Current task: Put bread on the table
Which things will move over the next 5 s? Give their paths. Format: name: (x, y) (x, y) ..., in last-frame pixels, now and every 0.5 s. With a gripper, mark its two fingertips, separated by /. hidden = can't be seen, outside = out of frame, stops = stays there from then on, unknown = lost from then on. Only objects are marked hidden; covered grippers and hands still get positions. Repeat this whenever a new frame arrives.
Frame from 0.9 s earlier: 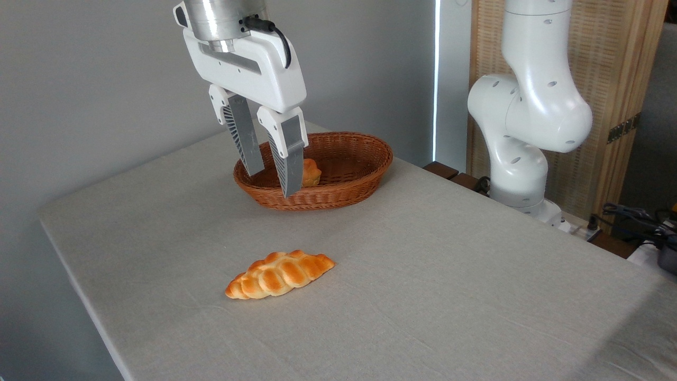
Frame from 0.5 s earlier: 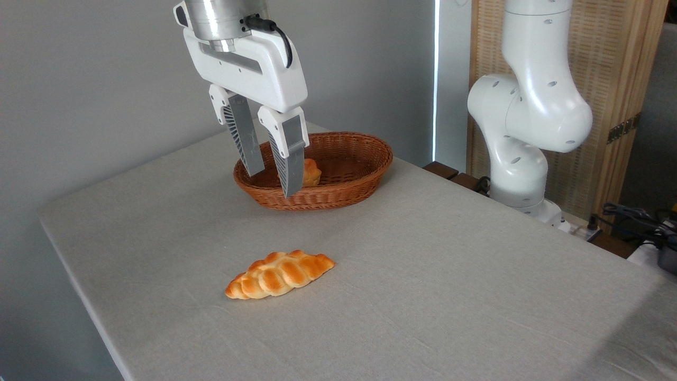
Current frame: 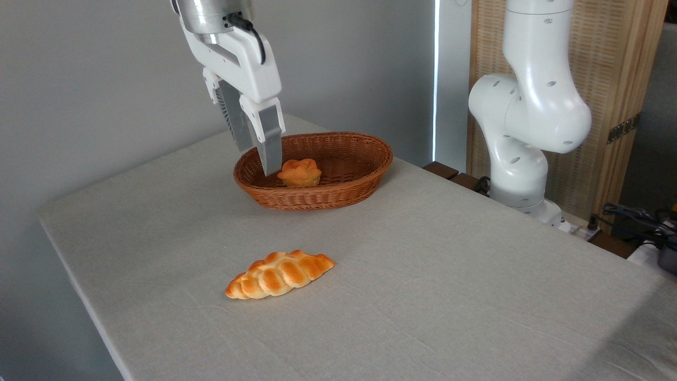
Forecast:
small round bread bun: (299, 174) (299, 174) (299, 174) (299, 174) (299, 175) (270, 177) (241, 180) (221, 189) (217, 207) (212, 226) (210, 234)
white robot gripper: (272, 174)/(243, 150) (289, 168)/(274, 148) (299, 168)/(294, 152) (299, 177)/(295, 165) (298, 186)/(296, 179) (270, 187)/(268, 180) (241, 189)/(239, 182) (223, 195)/(221, 186) (219, 210)/(217, 194) (215, 224)/(214, 201) (229, 210)/(219, 185)

